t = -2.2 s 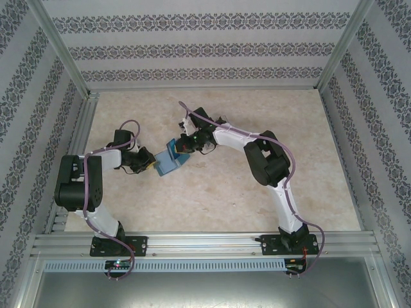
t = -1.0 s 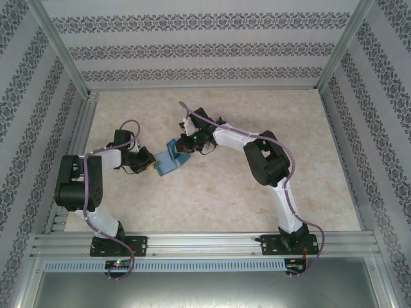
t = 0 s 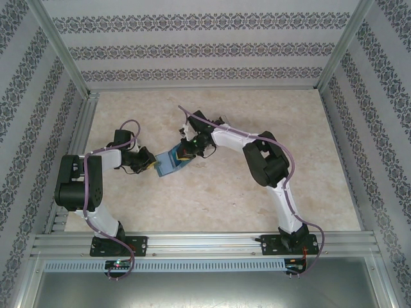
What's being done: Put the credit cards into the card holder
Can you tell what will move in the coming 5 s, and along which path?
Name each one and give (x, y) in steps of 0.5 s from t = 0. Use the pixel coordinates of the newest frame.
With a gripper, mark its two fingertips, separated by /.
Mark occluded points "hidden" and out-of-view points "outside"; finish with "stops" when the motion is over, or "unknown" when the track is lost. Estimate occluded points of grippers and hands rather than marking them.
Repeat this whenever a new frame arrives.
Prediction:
blue credit card: (176, 155) (175, 159) (175, 160) (176, 160) (175, 161) (171, 162) stops
robot's left gripper: (155, 162)/(156, 161) (155, 162)/(156, 161) (155, 163)/(156, 162) (155, 163)/(156, 162) (155, 163)/(156, 162) (155, 162)/(156, 161) (155, 162)/(156, 161) (149, 152)/(155, 148) (154, 159)/(165, 158) (155, 164)/(166, 163) (156, 165)/(165, 164)

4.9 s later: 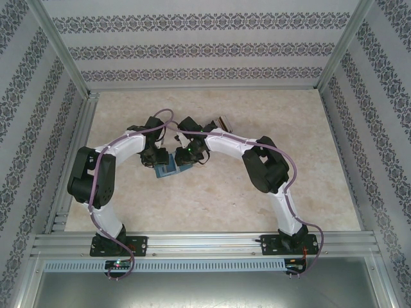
robot's left gripper: (156, 164)/(165, 164) (157, 166)/(167, 166) (160, 166)/(164, 166) (159, 154)/(160, 154) (160, 152)/(160, 152) (160, 152)/(161, 152) (161, 152)/(161, 152) (158, 153)/(159, 152) (155, 160)/(155, 160) (153, 170)/(153, 170) (152, 169)/(153, 169)
robot's right gripper: (179, 164)/(183, 164) (180, 163)/(184, 162) (180, 162)/(184, 161) (177, 163)/(184, 161) (171, 158)/(180, 157) (166, 160)/(178, 160) (167, 161)/(177, 161) (168, 161)/(179, 160) (172, 162)/(184, 161) (177, 157)/(187, 155) (177, 162)/(187, 160)

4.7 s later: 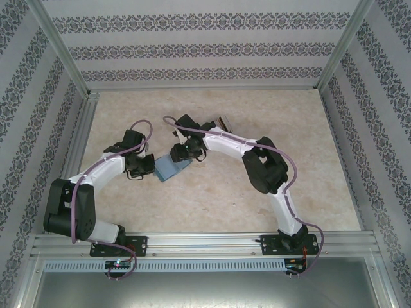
robot's right gripper: (176, 159)/(186, 156) (172, 163)/(182, 161) (160, 166)/(168, 166) (163, 155)/(172, 155) (176, 159)/(184, 158) (172, 161)/(179, 160) (158, 160)/(165, 160) (155, 159)/(161, 161) (163, 142)/(168, 145) (202, 132)/(210, 133) (224, 128)/(233, 129)

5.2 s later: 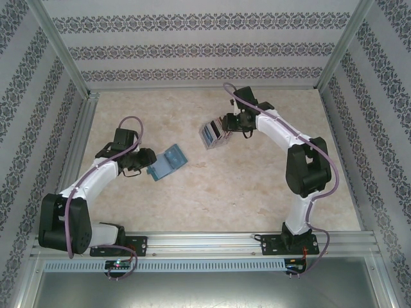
robot's left gripper: (147, 162)/(154, 159) (151, 158)/(158, 155) (157, 161)/(164, 158) stops

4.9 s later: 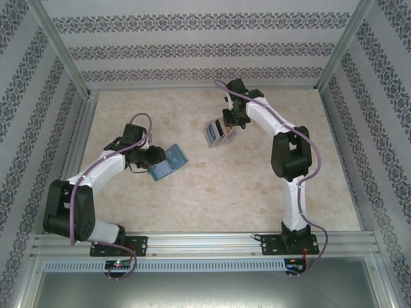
orange credit card with black stripe: (228, 125) (228, 125) (228, 126) (229, 126) (231, 125) (233, 124) (232, 121) (210, 128) (184, 146) (172, 157) (169, 157)
clear rack of cards: (220, 132) (220, 132) (220, 132) (220, 132) (222, 131) (226, 131) stops
robot's left gripper: (158, 161)/(165, 158) (158, 161)/(165, 158) (158, 160)/(165, 157) (158, 160)/(165, 157) (160, 160)/(167, 157) (161, 159)/(168, 156) (161, 160)/(168, 157) (156, 159)/(162, 156) (155, 164)/(159, 162) (155, 166)/(156, 166) (155, 166)/(156, 166)
robot's right gripper: (229, 124)/(234, 123) (231, 124)/(237, 123) (228, 121)/(239, 119) (229, 126)/(239, 124) (232, 123)/(240, 122) (235, 122)/(236, 121) (232, 119)/(233, 119) (221, 120)/(221, 120) (179, 149)/(179, 149) (174, 155)/(175, 155) (173, 155)/(173, 155)

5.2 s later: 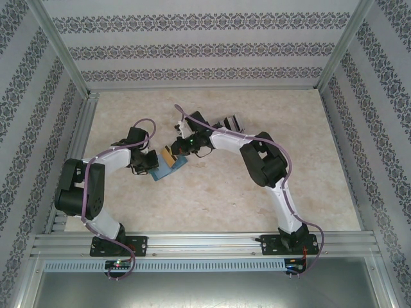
orange credit card with black stripe: (168, 157) (168, 157) (167, 160) (167, 163) (165, 164) (166, 162) (163, 165) (164, 164) stops
robot's left gripper: (155, 166)/(156, 166) (155, 166)/(156, 166) (155, 166)/(156, 166) (155, 167)/(156, 166) (146, 165)/(152, 163) (143, 173)/(143, 173) stops
robot's right gripper: (171, 154)/(172, 154) (171, 155)/(171, 155) (169, 157)/(170, 157) (170, 161)/(170, 161) (169, 162)/(169, 162) (169, 159)/(169, 159) (166, 162)/(167, 162) (167, 164)/(168, 164) (169, 163)/(169, 163) (171, 159)/(171, 159) (168, 158)/(168, 159)

